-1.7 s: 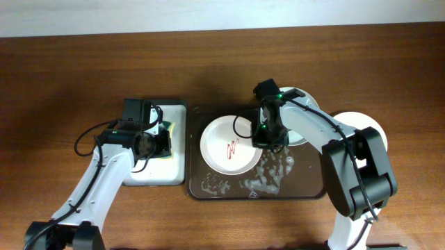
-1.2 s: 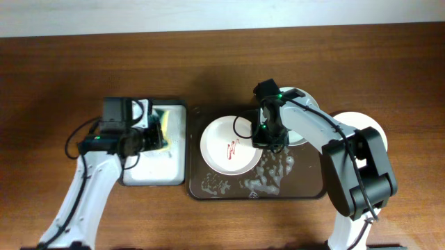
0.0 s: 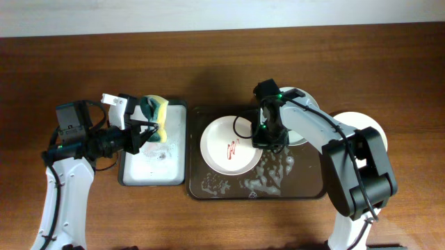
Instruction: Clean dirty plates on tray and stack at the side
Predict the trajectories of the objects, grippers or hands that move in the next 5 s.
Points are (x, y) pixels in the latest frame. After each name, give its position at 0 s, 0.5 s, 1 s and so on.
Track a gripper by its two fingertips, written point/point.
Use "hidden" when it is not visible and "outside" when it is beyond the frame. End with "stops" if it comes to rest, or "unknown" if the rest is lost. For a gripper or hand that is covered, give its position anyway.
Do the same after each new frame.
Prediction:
green and yellow sponge: (154, 119) (149, 122) (150, 125) (177, 131) (221, 133) (237, 141) (236, 143) (223, 142) (222, 138) (228, 137) (217, 139)
pale pink plate: (231, 145) (231, 145) (231, 145) (232, 147) (232, 147) (232, 147) (231, 147) (231, 148) (229, 148) (223, 149) (222, 149)
robot's left gripper: (157, 126)/(157, 126) (157, 126)/(157, 126) (146, 134)/(146, 134) (178, 136)/(179, 136) (231, 140)/(231, 140) (241, 148)/(241, 148) (236, 150)/(237, 149) (221, 148)/(221, 147) (226, 142)/(227, 142) (229, 142)/(229, 142) (216, 147)/(216, 147)
robot's right gripper: (261, 148)/(261, 148) (261, 148)/(261, 148) (261, 149)/(261, 149) (261, 150)/(261, 150) (261, 150)/(261, 150) (261, 150)/(261, 150) (261, 150)/(261, 150) (261, 151)/(261, 151) (256, 152)/(257, 153) (250, 154)/(253, 155) (252, 159)/(254, 159)

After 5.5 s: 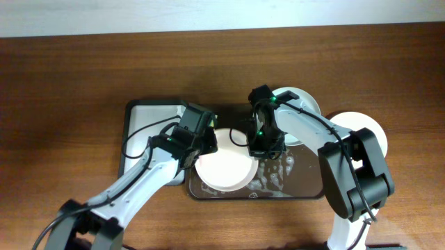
green and yellow sponge: (207, 131) (185, 141) (167, 149) (166, 151) (164, 152) (165, 151) (166, 149) (168, 147) stops
pale pink plate: (227, 160) (228, 157) (234, 152) (257, 133) (254, 127) (252, 120) (274, 106) (308, 105) (345, 115) (353, 126) (356, 142)
robot's left gripper: (207, 140)/(207, 140) (172, 147)/(172, 147) (162, 158)/(169, 157) (149, 167)/(175, 165) (165, 169)/(166, 168) (155, 170)/(176, 168) (150, 154)/(179, 150) (152, 140)/(182, 135) (161, 138)/(177, 135) (169, 136)/(169, 136) (152, 144)/(178, 140)
robot's right gripper: (257, 159)/(257, 159) (259, 156)/(260, 156) (262, 150)/(262, 150) (287, 126)/(288, 126) (279, 119)/(279, 119) (280, 114)/(281, 114) (303, 103)/(303, 103) (362, 114)/(362, 114) (388, 133)/(388, 133) (383, 143)/(383, 143) (365, 136)/(374, 142)

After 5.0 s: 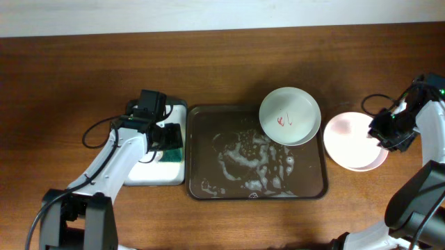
pale green plate: (290, 116) (290, 116) (275, 124) (244, 148) (243, 149) (243, 149) (239, 142) (241, 140) stops
robot's left gripper: (152, 144)/(178, 140) (150, 149)/(179, 144) (149, 149)/(179, 145) (149, 150)/(179, 145) (149, 150)/(179, 145) (149, 150)/(179, 145) (149, 150)/(179, 145) (149, 150)/(179, 145) (149, 150)/(179, 145) (152, 149)/(179, 144) (171, 149)/(171, 149)
robot's right gripper: (365, 136)/(374, 142) (314, 133)/(325, 138) (302, 144)/(306, 145) (273, 153)/(275, 154) (269, 126)/(281, 123) (259, 132)/(271, 126) (268, 140)/(269, 140) (264, 147)/(271, 150) (271, 146)/(271, 146) (272, 149)/(272, 149) (272, 149)/(272, 149)

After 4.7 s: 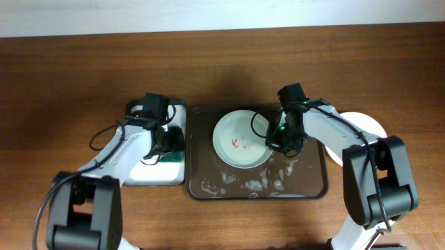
green and yellow sponge: (170, 146) hidden hidden hidden hidden (130, 109) hidden (199, 126) (238, 131) (245, 140) (231, 137)
robot's left gripper: (160, 151)/(180, 146) (167, 146)/(167, 146) (159, 132)/(159, 132) (136, 123)/(136, 123) (136, 120)/(136, 120) (144, 122)/(144, 122) (170, 147)/(170, 147) (202, 128)/(202, 128) (242, 135)/(242, 135) (247, 142)/(247, 142) (229, 137)/(229, 137)

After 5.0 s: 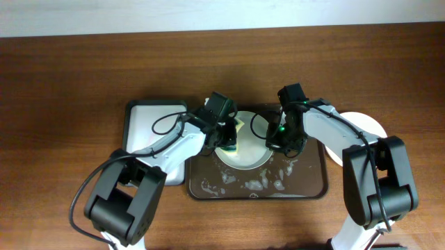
green and yellow sponge: (231, 137) (235, 137) (222, 141) (186, 133) (174, 137) (162, 140) (156, 143) stops
pale green plate: (243, 140) (244, 140) (245, 142) (249, 142) (255, 131) (261, 119) (273, 113) (295, 115) (335, 122) (355, 140) (356, 140)
robot's left gripper: (229, 137)/(229, 137) (242, 141)/(242, 141) (224, 140)/(224, 140) (178, 133)/(178, 133) (154, 147)/(154, 147) (155, 146)/(155, 146) (155, 146)/(155, 146) (147, 146)/(165, 143) (135, 142)/(161, 139) (132, 146)/(164, 140) (123, 168)/(157, 158)
robot's right gripper: (272, 150)/(272, 150) (272, 150)/(272, 150) (272, 150)/(272, 150) (285, 144)/(285, 144) (301, 123)/(301, 123) (285, 114)/(285, 113) (288, 111)/(288, 111) (326, 121)/(326, 121) (381, 140)/(381, 141) (361, 137)/(381, 160) (293, 152)/(324, 157)

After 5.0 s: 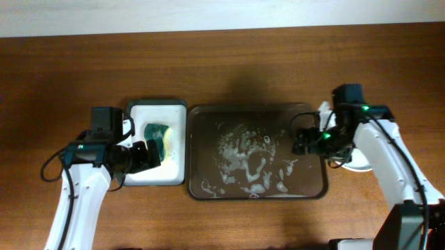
robot's left gripper: (123, 168)/(157, 158) (108, 180)/(147, 174) (107, 182)/(146, 176) (107, 182)/(146, 176) (107, 182)/(146, 177) (107, 182)/(146, 176) (107, 182)/(146, 176) (107, 183)/(146, 177) (111, 171)/(150, 170) (120, 149)/(160, 158) (127, 154)/(165, 164)
robot's right gripper: (293, 152)/(324, 157) (302, 156)/(340, 150) (308, 165)/(348, 157) (315, 156)/(356, 150) (319, 146)/(358, 142) (307, 154)/(343, 148) stops

